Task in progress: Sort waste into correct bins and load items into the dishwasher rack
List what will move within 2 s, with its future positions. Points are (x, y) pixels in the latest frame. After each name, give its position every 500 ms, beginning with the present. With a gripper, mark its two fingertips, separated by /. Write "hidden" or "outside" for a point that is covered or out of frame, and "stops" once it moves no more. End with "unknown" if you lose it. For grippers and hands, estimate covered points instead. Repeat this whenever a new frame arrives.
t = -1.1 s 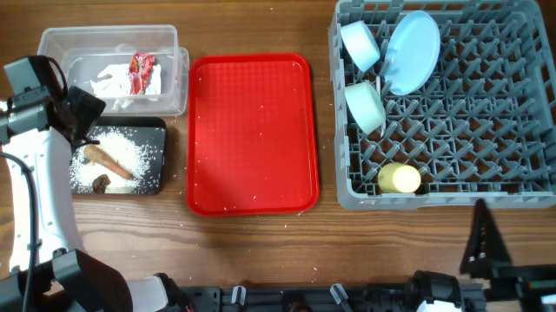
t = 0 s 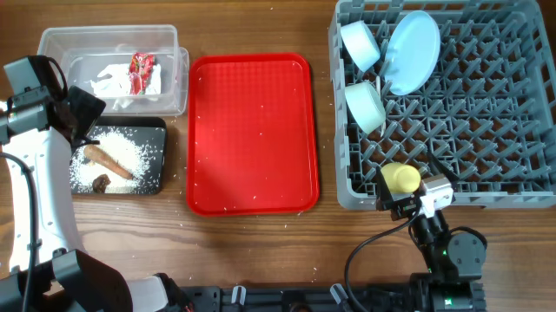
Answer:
robot's left gripper: (64, 150)/(90, 110) (70, 138)/(99, 98) (130, 156)/(175, 149) (136, 168)/(180, 162) (135, 168)/(179, 162)

